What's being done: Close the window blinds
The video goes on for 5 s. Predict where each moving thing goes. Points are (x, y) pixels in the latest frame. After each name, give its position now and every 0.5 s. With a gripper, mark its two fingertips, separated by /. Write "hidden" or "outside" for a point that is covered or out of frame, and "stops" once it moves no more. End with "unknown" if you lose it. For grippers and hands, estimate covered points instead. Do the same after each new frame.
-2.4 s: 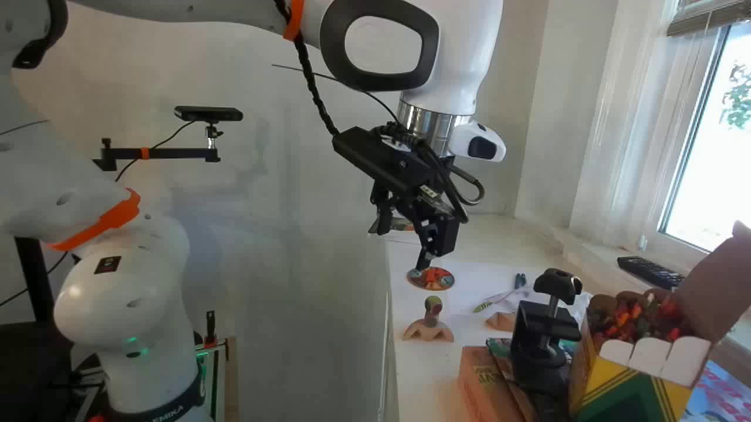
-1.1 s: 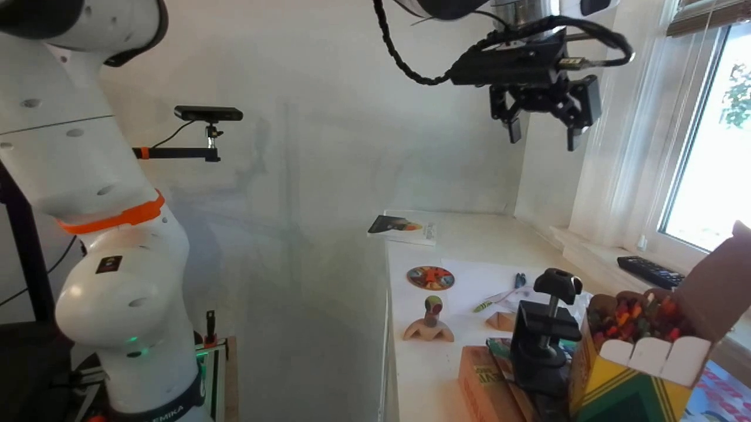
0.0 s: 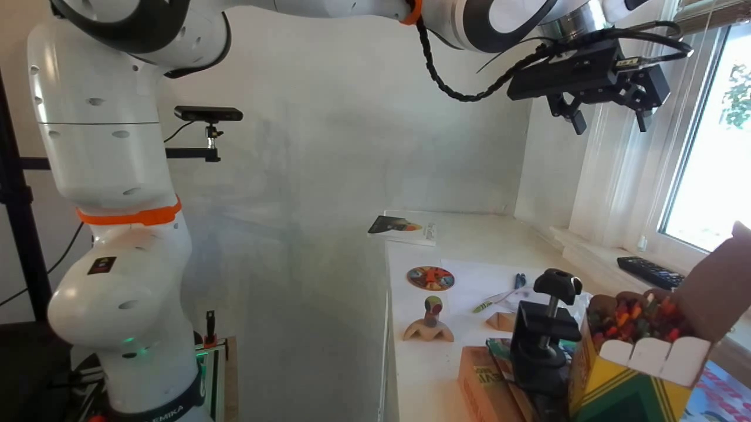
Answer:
white pull cord with tassels: (674, 122) (674, 122) (674, 122) (674, 122) (671, 122) (643, 120) (608, 115) (581, 109) (558, 103) (560, 96) (564, 75)
gripper: (645, 129)/(585, 133) (672, 111)/(609, 119) (697, 121)/(643, 124) (685, 124)/(669, 124) (686, 120)/(685, 120) (651, 122)/(650, 122) (608, 116)/(607, 116) (567, 105)/(566, 105) (556, 119)/(555, 119) (559, 112)/(559, 112) (575, 68)/(574, 68)

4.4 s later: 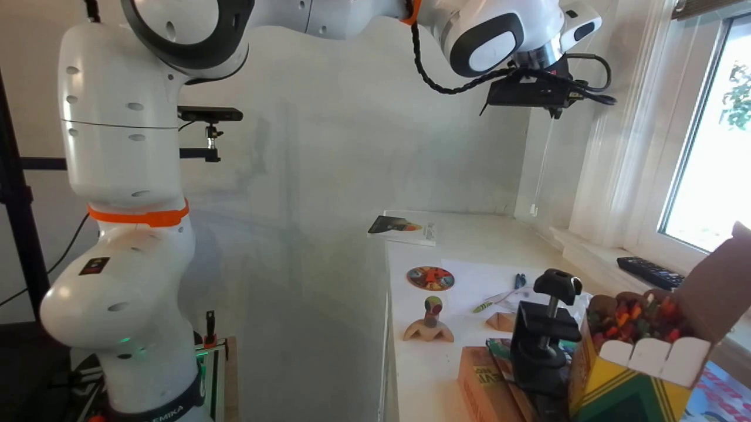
white pull cord with tassels: (559, 101) (566, 76) (557, 71) (530, 67) (524, 66) (527, 65) (552, 58) (547, 59) (537, 64) (531, 69) (529, 72)
gripper: (558, 117)/(557, 117) (572, 73)/(571, 73) (558, 75)/(557, 75) (521, 87)/(520, 87) (520, 89)/(519, 89) (521, 88)/(520, 88) (548, 54)/(548, 54) (549, 61)/(548, 61) (537, 82)/(537, 82) (529, 89)/(529, 89) (528, 93)/(527, 93)

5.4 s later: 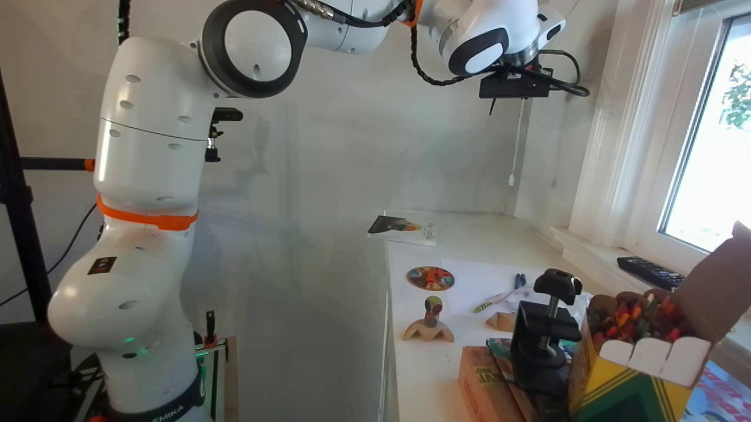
white pull cord with tassels: (528, 74) (529, 68) (545, 68) (590, 85) (640, 101) (648, 110) (676, 105) (703, 100) (729, 94) (743, 89) hidden
gripper: (526, 97)/(525, 97) (528, 90)/(527, 90) (537, 77)/(537, 78) (598, 86)/(597, 86) (653, 93)/(652, 93) (656, 106)/(655, 106) outside outside outside outside outside

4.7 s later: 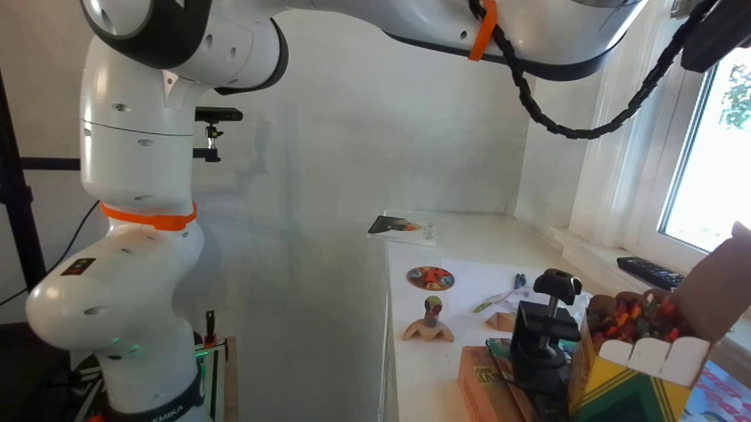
white slatted window blinds: (710, 5) (709, 1) (709, 4) (711, 16) (711, 32) (709, 49) (706, 67) (705, 83) (704, 97) stops
white pull cord with tassels: hidden hidden hidden hidden hidden hidden (739, 53) (733, 40) (733, 29) (735, 23) hidden

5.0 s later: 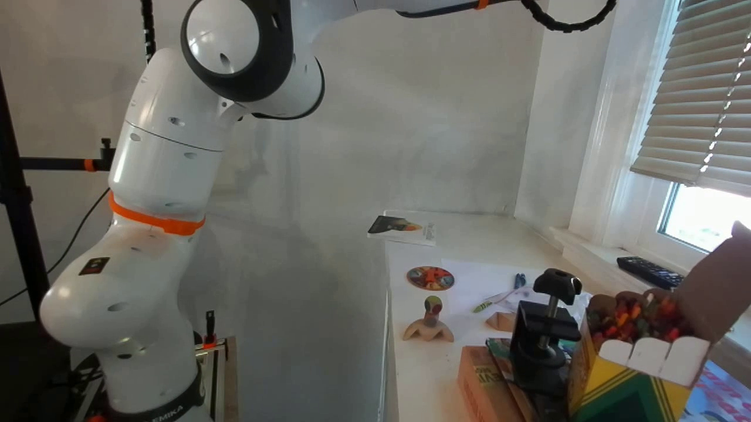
white slatted window blinds: (704, 97) (704, 95) (704, 93) (703, 99) (702, 110) (701, 117) (700, 125) (699, 131) stops
white pull cord with tassels: hidden hidden hidden hidden hidden hidden hidden hidden (703, 7) (709, 19) (712, 26)
gripper: outside outside outside outside outside outside outside outside outside outside/(650, 9) (661, 24)/(583, 46)

